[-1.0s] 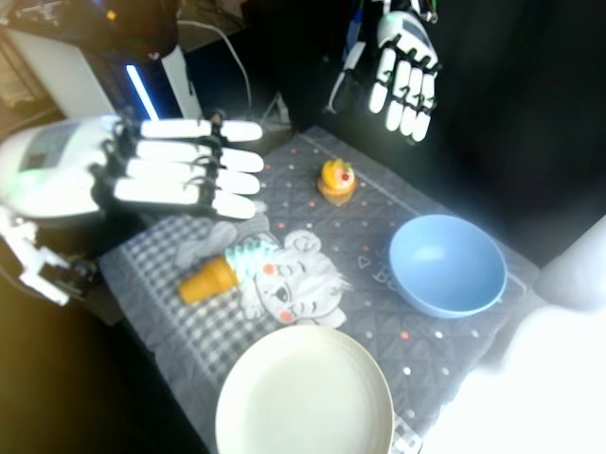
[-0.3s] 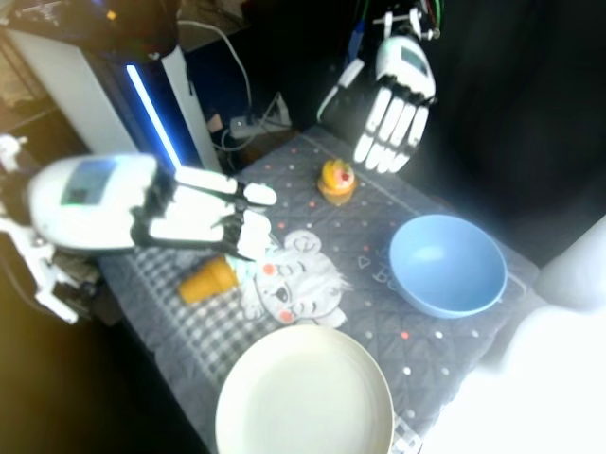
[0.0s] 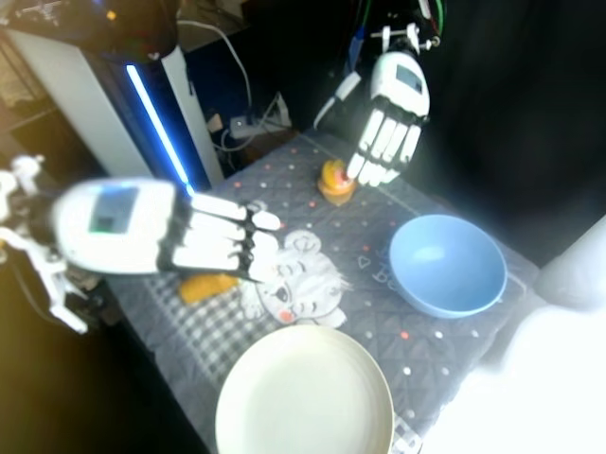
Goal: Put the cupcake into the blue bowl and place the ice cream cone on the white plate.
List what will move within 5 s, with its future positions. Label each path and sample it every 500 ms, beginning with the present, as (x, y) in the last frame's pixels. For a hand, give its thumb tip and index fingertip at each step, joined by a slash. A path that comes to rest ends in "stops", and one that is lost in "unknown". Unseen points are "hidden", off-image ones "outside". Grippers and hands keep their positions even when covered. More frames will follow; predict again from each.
yellow-topped cupcake: (337, 182) (337, 182) (337, 182) (337, 182) (337, 182) (337, 182) (336, 179) (338, 176) (352, 166) (369, 154) (413, 149)
mint ice cream cone: (227, 270) (227, 270) (227, 270) (227, 270) (227, 270) (227, 270) (226, 268) (225, 262) (231, 250) (239, 236) (260, 254)
left hand: (201, 219)/(279, 223) (208, 233)/(281, 240) (211, 236)/(282, 246) (215, 244)/(282, 255) (215, 250)/(277, 262) (211, 259)/(263, 275) (209, 266)/(244, 285) (210, 262)/(242, 283) (215, 251)/(250, 276) (221, 239)/(260, 268) (239, 259)/(279, 292)
right hand: (315, 128)/(350, 177) (316, 136)/(353, 192) (314, 137)/(353, 196) (304, 147)/(337, 207) (301, 154)/(329, 211) (309, 160)/(327, 210) (317, 166)/(325, 205) (319, 167)/(330, 196) (331, 160)/(346, 186) (345, 151)/(363, 177) (384, 152)/(410, 173)

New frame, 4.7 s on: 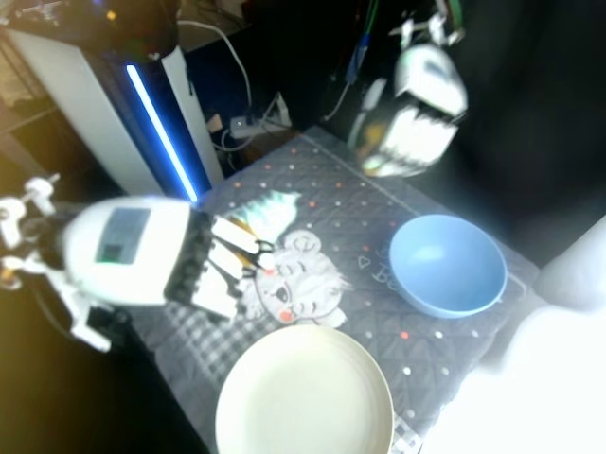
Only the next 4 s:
yellow-topped cupcake: (376, 149) (437, 149) (481, 163) (487, 205) (476, 239) (464, 245) (453, 252) (449, 266) (445, 280)
mint ice cream cone: (242, 231) (272, 269) (302, 302) (329, 328) (341, 348) (338, 354) (333, 362) (320, 382) (307, 402)
left hand: (223, 235)/(264, 265) (249, 276)/(290, 310) (275, 311)/(317, 351) (302, 337)/(344, 379) (315, 353)/(356, 396) (313, 357)/(351, 402) (309, 358)/(354, 410) (302, 349)/(386, 427) (295, 340)/(418, 445)
right hand: (351, 148)/(370, 173) (406, 155)/(436, 172) (444, 174)/(483, 188) (448, 215)/(490, 233) (438, 245)/(478, 271) (429, 250)/(464, 281) (420, 254)/(455, 292) (415, 254)/(462, 304) (409, 254)/(469, 316)

